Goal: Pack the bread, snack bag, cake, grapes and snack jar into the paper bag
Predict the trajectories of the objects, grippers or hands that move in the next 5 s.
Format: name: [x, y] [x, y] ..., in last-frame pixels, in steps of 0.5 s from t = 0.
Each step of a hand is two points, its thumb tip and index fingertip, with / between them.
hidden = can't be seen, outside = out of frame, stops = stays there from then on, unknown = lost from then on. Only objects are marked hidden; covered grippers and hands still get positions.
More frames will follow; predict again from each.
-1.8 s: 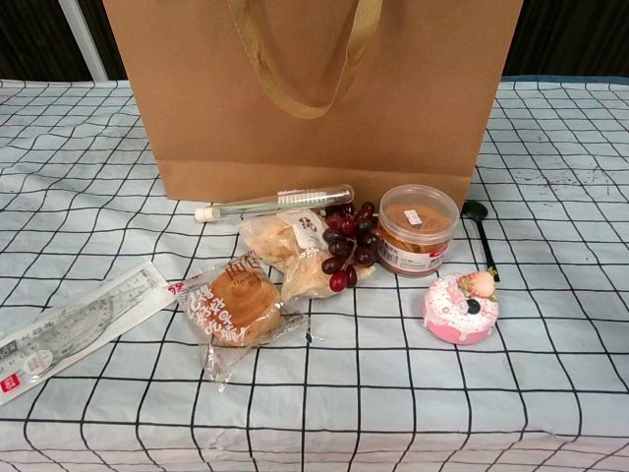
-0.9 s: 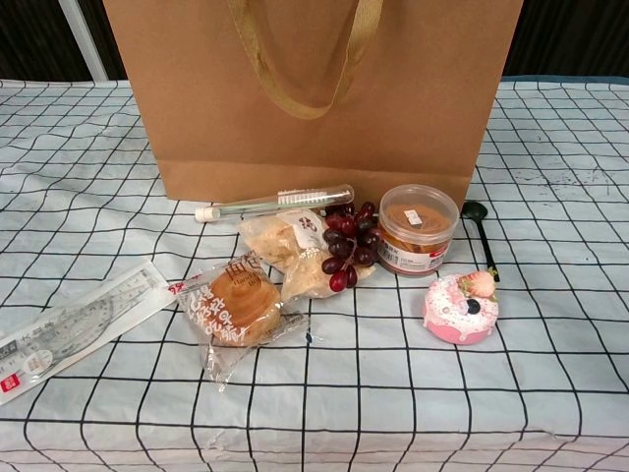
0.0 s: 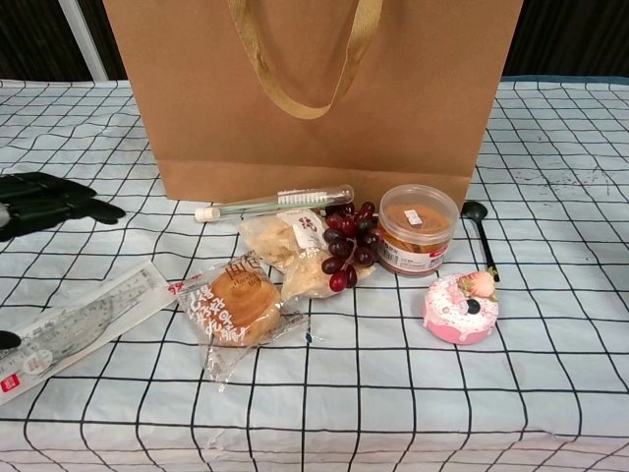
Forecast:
wrapped bread bun: [239, 309] [239, 309] [239, 309] [239, 310] [223, 272] [150, 59] hidden hidden hidden hidden hidden
left robot hand: [18, 341]/[122, 214] [127, 329]/[213, 216] [197, 344]/[281, 257] [204, 343]/[280, 275] [190, 304]/[262, 243] [130, 78]/[197, 47] outside outside outside outside [108, 260]/[179, 155]

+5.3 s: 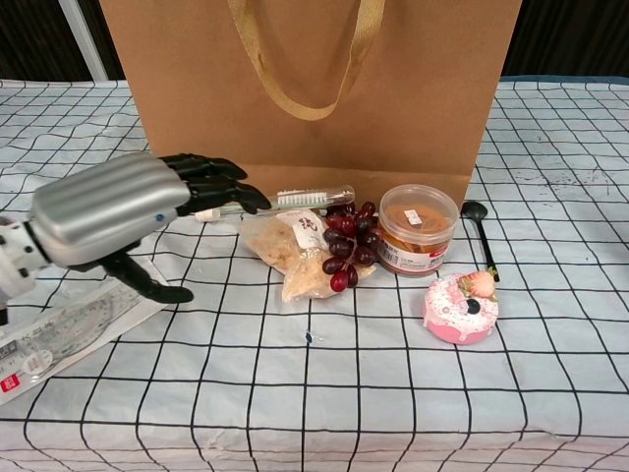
clear snack bag: [302, 254] [302, 254] [305, 255] [304, 250] [294, 236] [271, 147] hidden hidden hidden hidden hidden
bunch of red grapes: [350, 243] [350, 242] [352, 242] [354, 238] [351, 232] [347, 262] stops
left robot hand: [190, 296]/[267, 206] [258, 288]/[332, 208] [280, 282]/[347, 213] [282, 274]/[344, 214] [265, 255]/[326, 206] [244, 171]/[303, 103] outside outside outside outside outside

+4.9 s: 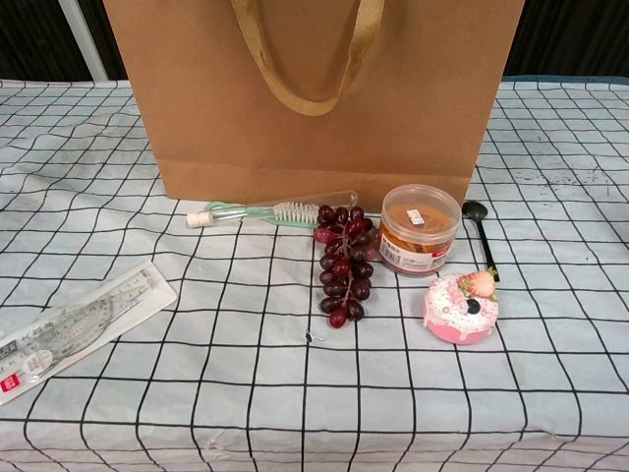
pink frosted cake: [461, 308] [461, 308] [461, 308] [461, 308] [461, 308] [460, 296] [524, 172] [622, 12] hidden hidden hidden
right robot hand: outside outside [611, 296]/[576, 196] [522, 326]/[456, 232] [487, 335]/[430, 253] [469, 328]/[423, 254] [463, 309]/[429, 247] outside outside outside outside

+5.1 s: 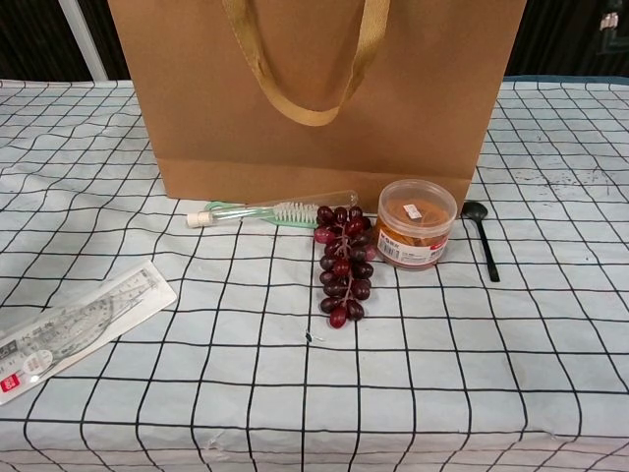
bunch of red grapes: [345, 263] [345, 263] [345, 263] [345, 263] [345, 263] [345, 263] [345, 263] [345, 264] [346, 260] [350, 238] [348, 225]
clear plastic snack jar: [416, 225] [416, 225] [416, 225] [416, 225] [416, 225] [416, 225] [416, 225] [416, 226] [420, 226] [436, 228] [441, 228]
right robot hand: outside outside outside [536, 233]/[460, 129] [388, 270]/[303, 173] [363, 277]/[285, 198] [364, 288]/[289, 217] [366, 290]/[298, 226] [363, 280]/[315, 237] [367, 257]/[329, 224] [361, 244]/[323, 210]

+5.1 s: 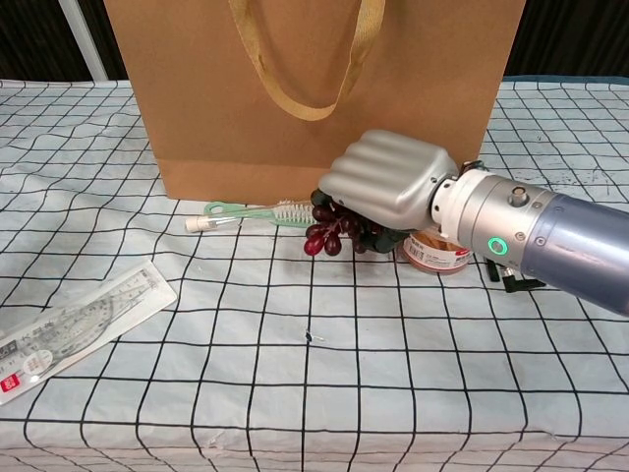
bunch of red grapes: [348, 223] [368, 157] [477, 49] hidden hidden hidden hidden hidden hidden hidden hidden
clear plastic snack jar: [441, 228] [443, 228] [444, 228] [444, 228] [444, 228] [444, 228] [444, 228] [444, 228] [444, 228] [444, 227] [441, 215]
glass test tube with stopper: [272, 213] [272, 213] [272, 213] [272, 213] [272, 213] [272, 213] [272, 214] [272, 218] [271, 233] [268, 252] [268, 254]
right robot hand: [360, 242]/[320, 207] [392, 179]/[333, 132] outside outside outside outside outside outside outside [501, 240]/[443, 165] [462, 245]/[413, 171]

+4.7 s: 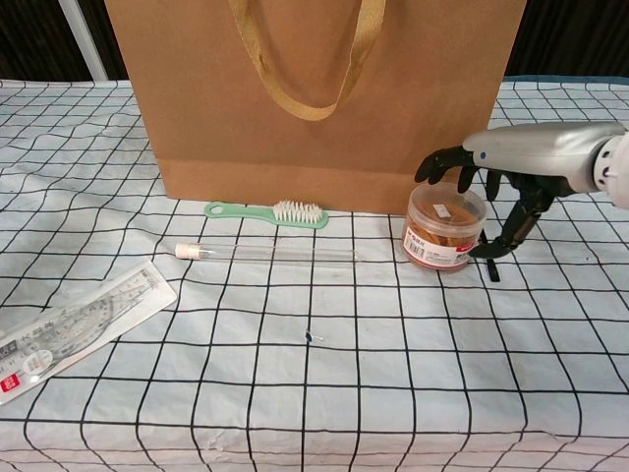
clear plastic snack jar: [443, 226] [439, 210] [439, 229] [439, 225] [440, 208] [557, 80] hidden hidden hidden hidden hidden
right robot hand: [472, 253]/[418, 179] [456, 241]/[410, 167] [449, 246]/[399, 170] [449, 249]/[403, 178] [448, 235]/[410, 171] [572, 105]/[542, 34] outside outside outside outside outside

